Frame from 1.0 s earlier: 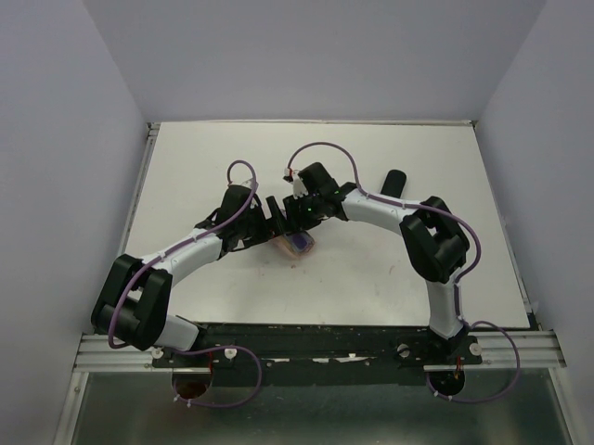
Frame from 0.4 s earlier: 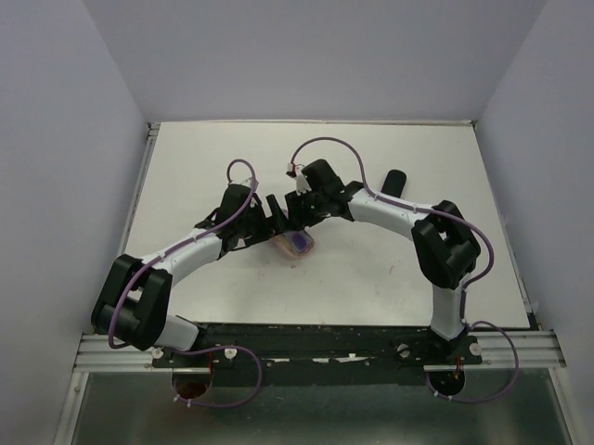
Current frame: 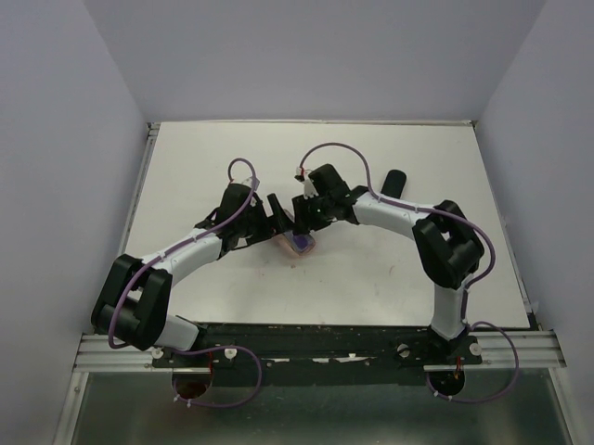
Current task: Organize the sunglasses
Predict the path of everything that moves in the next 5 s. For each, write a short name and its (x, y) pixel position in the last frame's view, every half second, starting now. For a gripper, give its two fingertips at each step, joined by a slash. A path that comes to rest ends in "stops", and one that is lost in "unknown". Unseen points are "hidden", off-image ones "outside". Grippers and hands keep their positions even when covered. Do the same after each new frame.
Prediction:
robot's left gripper: (273, 234)/(295, 226) (274, 233)/(296, 225) (277, 235)/(298, 227) (278, 236)/(299, 228) (277, 236)/(298, 227) (276, 237)/(294, 228) (280, 228)/(290, 224) (285, 227)/(289, 224) (295, 224)/(297, 223) (300, 227)/(301, 226) (300, 227)/(305, 226)
robot's right gripper: (294, 232)/(305, 228) (298, 233)/(310, 230) (296, 234)/(314, 226) (302, 236)/(320, 224) (303, 246)/(318, 232) (297, 235)/(312, 229) (299, 233)/(312, 231) (301, 232)/(309, 232) (302, 232)/(308, 232) (314, 225)/(320, 227) (325, 209)/(334, 212)

